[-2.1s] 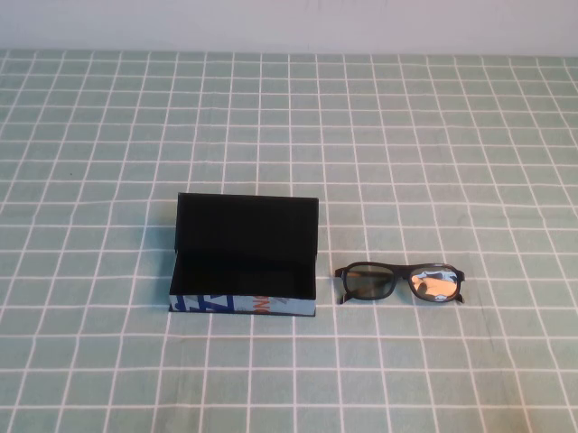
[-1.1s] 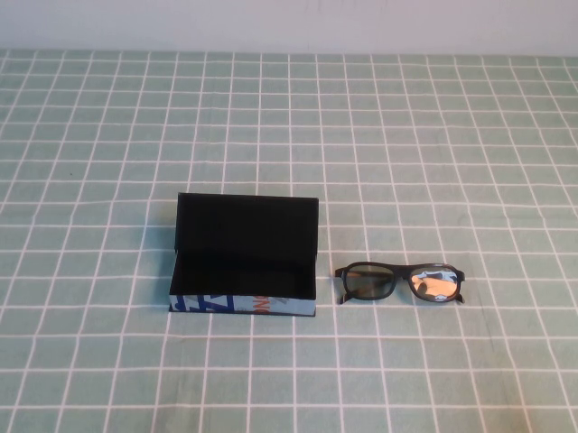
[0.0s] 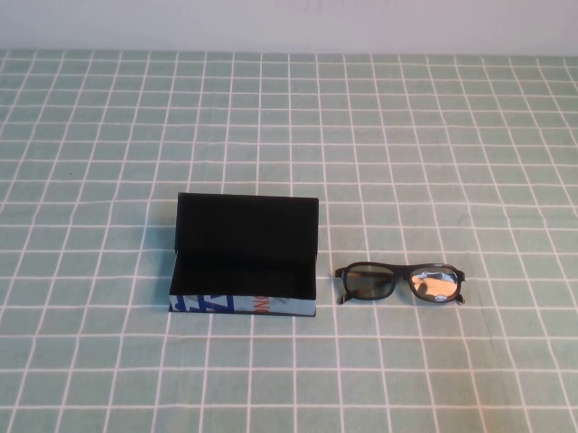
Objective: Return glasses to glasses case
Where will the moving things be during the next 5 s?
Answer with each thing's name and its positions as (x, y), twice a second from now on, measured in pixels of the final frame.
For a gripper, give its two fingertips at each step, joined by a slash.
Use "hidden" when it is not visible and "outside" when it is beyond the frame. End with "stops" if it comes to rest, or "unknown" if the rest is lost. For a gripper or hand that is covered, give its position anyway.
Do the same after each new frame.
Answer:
black-framed glasses: (400, 283) (400, 283) (400, 283) (400, 283) (400, 283) (400, 283) (400, 284) (403, 285) (407, 265) (348, 198) (278, 199)
robot's right gripper: outside outside outside outside (495, 191)/(495, 191) (408, 261)/(417, 232) (395, 285)/(404, 252) (395, 287)/(399, 276) (398, 264)/(399, 263) (351, 160)/(352, 159) (251, 207)/(251, 205)

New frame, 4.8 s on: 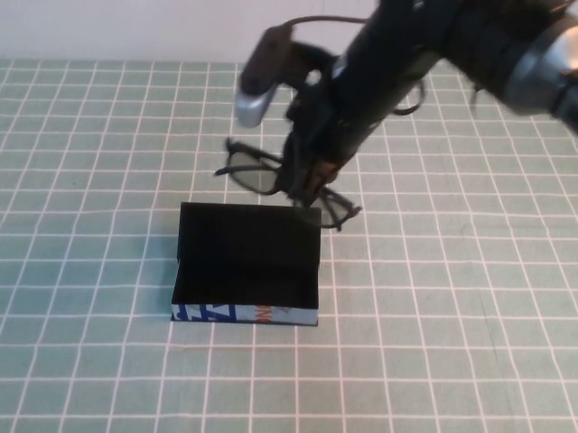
black-framed glasses: (288, 184) (263, 222) (242, 255) (244, 272) (246, 281) stops
robot's left gripper: outside outside outside outside outside outside (147, 297)/(147, 297) (162, 329)/(162, 329) (115, 379)/(115, 379) (194, 305)/(194, 305) (210, 333)/(210, 333)
robot's right gripper: (285, 176)/(286, 174) (250, 233)/(250, 231) (239, 255)/(239, 253) (243, 259)/(243, 254) (241, 247)/(242, 244) (231, 164)/(231, 164) (284, 83)/(284, 83) (271, 140)/(271, 140) stops

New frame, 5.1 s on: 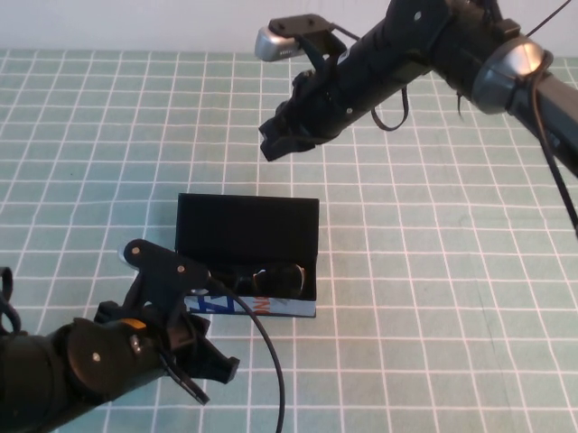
black and blue glasses case: (246, 254) (246, 254) (248, 251) (247, 256) (244, 272) stops
robot's left gripper: (206, 331)/(206, 331) (214, 304)/(214, 304) (218, 302)/(218, 302) (219, 303)/(219, 303) (220, 304)/(220, 304) (248, 364)/(248, 364) (98, 294)/(98, 294) (75, 248)/(76, 248) (59, 189)/(59, 189) stops
robot's right gripper: (270, 153)/(270, 153) (274, 188)/(274, 188) (271, 188)/(271, 188) (254, 206)/(254, 206) (242, 268)/(242, 268) (229, 201)/(229, 201) (318, 76)/(318, 76) outside outside outside outside

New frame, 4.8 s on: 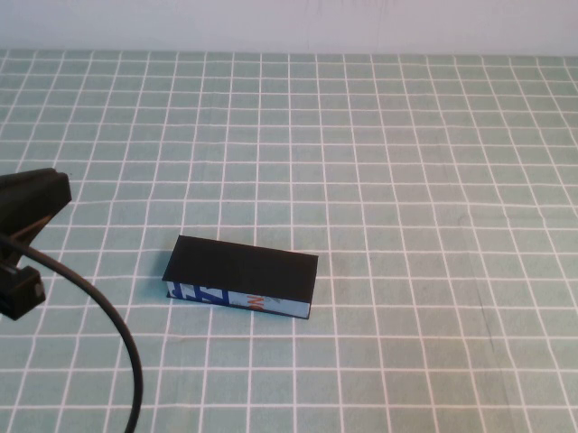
robot's left gripper: (60, 189)/(60, 190) (45, 179)/(45, 179) outside outside outside stops

